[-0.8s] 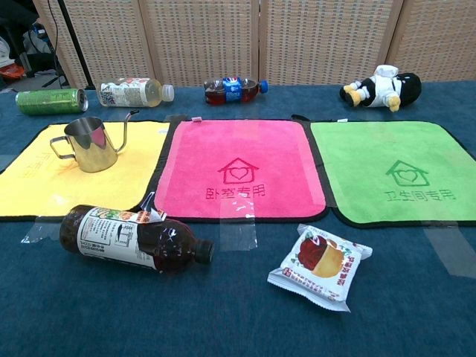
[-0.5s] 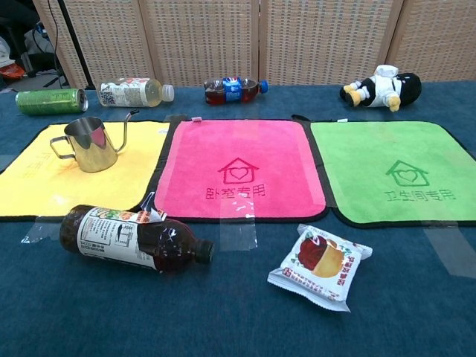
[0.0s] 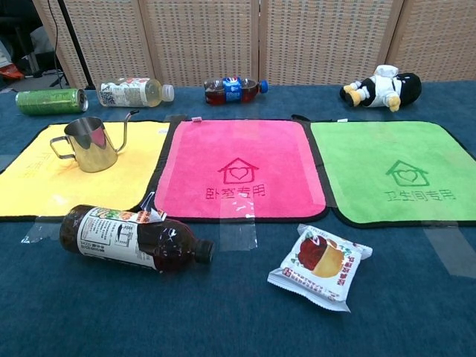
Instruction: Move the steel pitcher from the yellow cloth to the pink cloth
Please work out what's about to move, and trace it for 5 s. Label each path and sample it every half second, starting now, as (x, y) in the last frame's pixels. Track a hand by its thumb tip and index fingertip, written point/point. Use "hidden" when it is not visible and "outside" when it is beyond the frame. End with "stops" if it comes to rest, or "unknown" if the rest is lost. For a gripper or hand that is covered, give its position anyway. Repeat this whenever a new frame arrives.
steel gooseneck pitcher: (91, 144) (91, 144) (91, 144) (91, 144) (91, 144) (91, 144) (93, 144) (96, 144) (101, 143) (108, 141) (129, 141)
five-fingered robot hand: outside outside outside outside (25, 111)/(26, 100) (50, 116)/(49, 113) (67, 120)/(64, 119) (81, 125)/(76, 122) (90, 125)/(84, 122) (99, 124)/(93, 120) (123, 128)/(115, 119)

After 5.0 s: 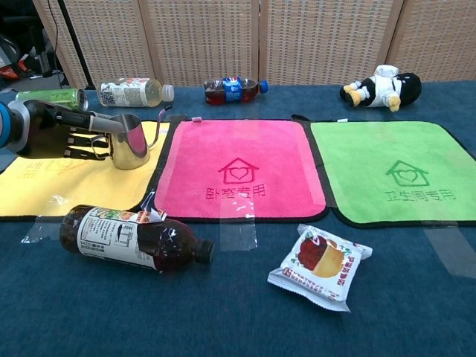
steel gooseneck pitcher: (129, 141) (147, 143) (170, 144) (188, 146) (204, 148) (216, 152) (222, 152) stops
five-fingered robot hand: (123, 128)/(115, 119) (141, 130)/(134, 119) (167, 129)/(159, 117) (189, 134)/(178, 120) (207, 135)/(196, 120) (222, 142)/(207, 125) (220, 139)/(205, 117) (136, 119)/(129, 76) outside outside outside

